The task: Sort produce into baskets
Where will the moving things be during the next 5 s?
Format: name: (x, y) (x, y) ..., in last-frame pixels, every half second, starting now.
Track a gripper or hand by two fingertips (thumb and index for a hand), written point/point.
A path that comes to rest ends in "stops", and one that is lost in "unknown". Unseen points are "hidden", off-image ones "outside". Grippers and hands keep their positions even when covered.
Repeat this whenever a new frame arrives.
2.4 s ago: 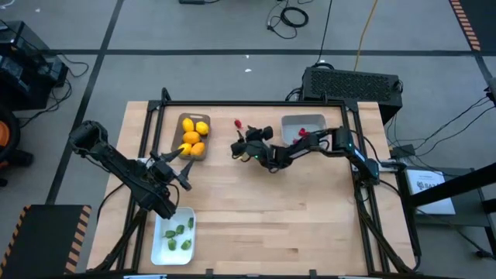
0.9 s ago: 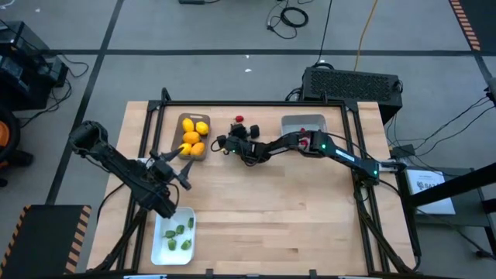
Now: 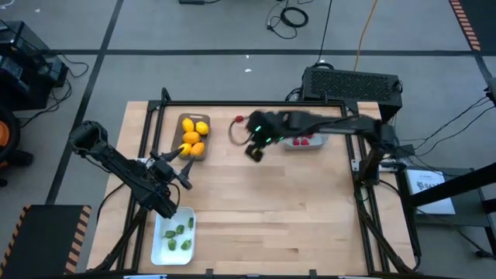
small red radish: (239, 119) (239, 119) (239, 119) hidden hidden hidden hidden hidden hidden (278, 116) (287, 119)
human hand: outside outside outside (250, 269)/(258, 260) (255, 271)/(258, 261) (256, 273)/(257, 262) (252, 275)/(252, 266) (248, 277)/(248, 269) (244, 277)/(245, 270) outside outside
robot's right gripper: (250, 139)/(250, 139) (250, 138)/(250, 138) (242, 131)/(245, 127) (232, 124)/(235, 114) (234, 125)/(238, 115) (233, 125)/(237, 115) (232, 126)/(234, 122) (233, 125)/(233, 124) (228, 113)/(229, 112) (263, 115)/(264, 114) (284, 121)/(285, 120)

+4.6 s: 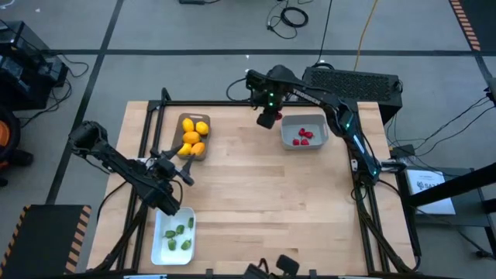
small red radish: (278, 116) (287, 119) hidden (315, 143) hidden hidden hidden hidden (315, 143) stops
robot's left gripper: (184, 145)/(195, 154) (186, 148)/(197, 157) (186, 144)/(198, 152) (188, 148)/(199, 156) (225, 175)/(229, 190) (216, 153)/(220, 168) (189, 141)/(193, 154) (191, 148)/(193, 161) (192, 152)/(193, 164) (195, 155)/(195, 167) (193, 150)/(195, 161)
robot's right gripper: (271, 117)/(272, 116) (287, 124)/(287, 123) (300, 126)/(303, 122) (299, 126)/(304, 119) (306, 142)/(309, 136) (303, 154)/(305, 146) (299, 150)/(300, 142) (299, 149)/(300, 142) (303, 157)/(303, 150) (305, 156)/(306, 148) (307, 148)/(310, 141)

